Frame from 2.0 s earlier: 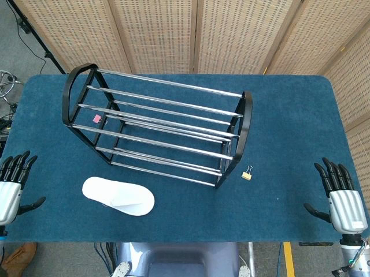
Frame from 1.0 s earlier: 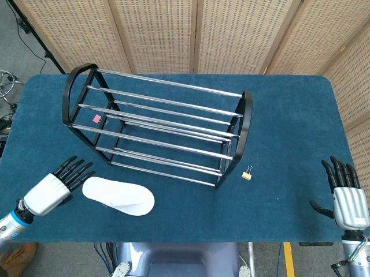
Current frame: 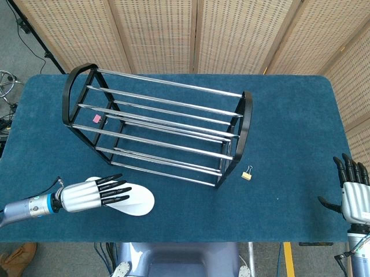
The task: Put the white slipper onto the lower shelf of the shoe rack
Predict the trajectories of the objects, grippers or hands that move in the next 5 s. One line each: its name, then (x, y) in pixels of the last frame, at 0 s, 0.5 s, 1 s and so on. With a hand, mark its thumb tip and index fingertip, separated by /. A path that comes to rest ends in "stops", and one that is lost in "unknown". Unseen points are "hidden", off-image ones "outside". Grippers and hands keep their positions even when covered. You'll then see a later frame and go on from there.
white slipper: (119, 196) (119, 196) (119, 196) (119, 196) (116, 201) (105, 204) (112, 193) (119, 186) (124, 181) (128, 175) (130, 168)
left robot hand: (107, 201)/(129, 197) (116, 200)/(139, 197) (125, 201)/(147, 201) (130, 204)/(151, 206) (130, 207)/(136, 211) (127, 204)/(133, 206) (132, 189)/(138, 190) (138, 177)/(143, 177) (143, 171)/(148, 170) (145, 164)/(151, 162) (147, 157)/(153, 154)
right robot hand: (319, 197)/(334, 158) (320, 197)/(337, 157) (324, 196)/(342, 156) (326, 196)/(346, 156) (325, 196)/(345, 157) (325, 197)/(343, 157) (324, 198)/(342, 158) (323, 198)/(342, 158) (325, 198)/(343, 158) (326, 198)/(345, 158) (328, 198)/(348, 159)

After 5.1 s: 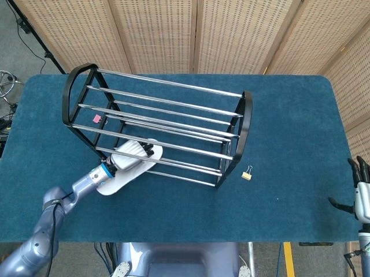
white slipper: (131, 167) (133, 162) (136, 158) (138, 157) (138, 155) (138, 154) stops
left robot hand: (147, 156)/(153, 152) (148, 151)/(154, 148) (150, 147)/(156, 143) (152, 146)/(158, 142) (152, 145)/(159, 139) (153, 143)/(160, 138) (151, 142)/(159, 136) (147, 144)/(157, 134) (144, 146)/(156, 134) (143, 147)/(155, 133) (143, 149)/(156, 130)

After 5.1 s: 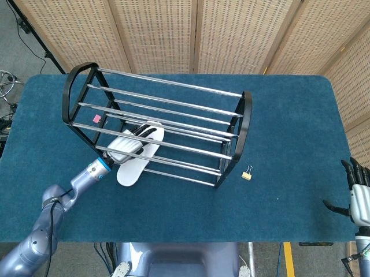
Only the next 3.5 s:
left robot hand: (143, 149)/(156, 129) (143, 155)/(154, 146) (146, 162)/(157, 151) (152, 175)/(164, 161) (150, 200)/(163, 195) (119, 211)/(131, 205) (78, 206)/(85, 190) (52, 207)/(45, 164)
right robot hand: (323, 201)/(342, 160) (322, 201)/(341, 161) (322, 201)/(341, 161) (322, 202)/(340, 161) (319, 203)/(337, 162) (315, 205)/(331, 163) stops

